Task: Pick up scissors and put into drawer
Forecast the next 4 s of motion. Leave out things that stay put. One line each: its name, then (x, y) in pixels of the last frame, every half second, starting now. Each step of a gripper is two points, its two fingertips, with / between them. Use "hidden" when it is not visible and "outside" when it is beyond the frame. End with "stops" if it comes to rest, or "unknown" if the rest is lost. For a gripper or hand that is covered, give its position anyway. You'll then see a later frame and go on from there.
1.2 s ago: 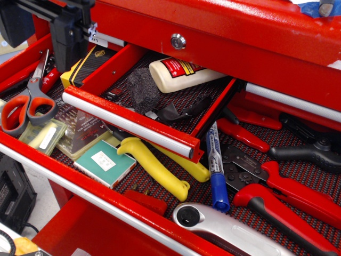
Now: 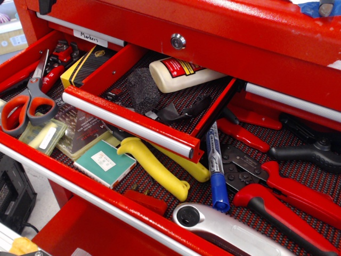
orange and gray scissors: (31, 102) (31, 102) (31, 102) (31, 102) (19, 99) (15, 93) (51, 74) (87, 55) (148, 61)
black robot gripper: (0, 3)/(45, 14) (5, 31)/(45, 38) (10, 60)/(46, 63) (15, 88)/(47, 87) (10, 91)/(38, 93) (11, 86)/(36, 90) (42, 69)/(70, 72) (73, 51)/(105, 54) (120, 55)/(153, 56)

